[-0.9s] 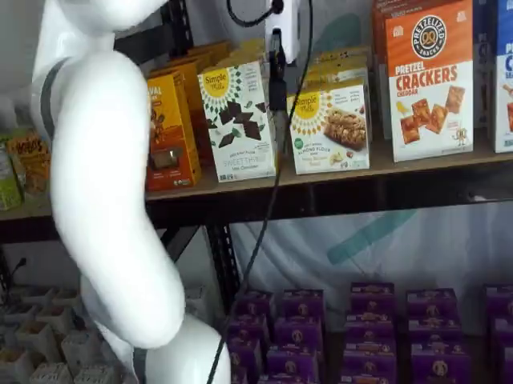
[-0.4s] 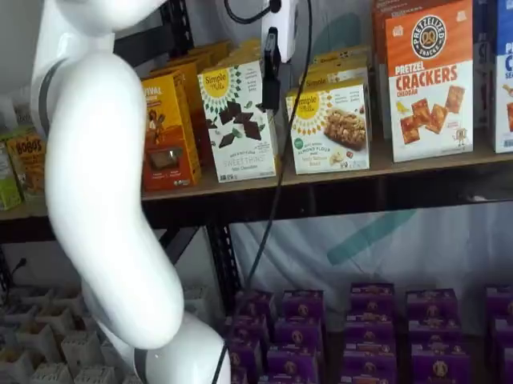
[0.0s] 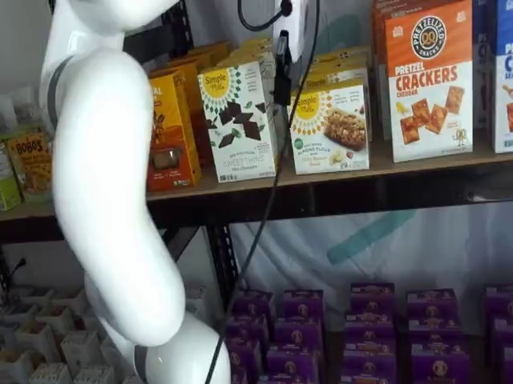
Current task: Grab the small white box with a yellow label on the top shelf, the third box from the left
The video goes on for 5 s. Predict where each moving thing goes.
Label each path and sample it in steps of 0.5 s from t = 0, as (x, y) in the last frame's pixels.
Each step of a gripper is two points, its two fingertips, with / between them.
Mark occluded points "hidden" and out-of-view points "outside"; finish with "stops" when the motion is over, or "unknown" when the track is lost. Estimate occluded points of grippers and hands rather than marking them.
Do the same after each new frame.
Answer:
white and yellow almond flour bars box: (329, 128) (329, 128) (329, 128) (329, 128) (329, 128) (328, 128) (327, 128) (326, 129) (311, 131) (293, 145) (281, 161)
gripper: (282, 102)/(292, 79) (301, 107)/(308, 82) (312, 114)/(318, 93) (313, 122)/(319, 102) (312, 123)/(317, 108) (312, 123)/(316, 111) (312, 121)/(315, 113) (312, 120)/(314, 114) (295, 120)/(298, 114) (275, 135)/(279, 129) (261, 152)/(266, 145)

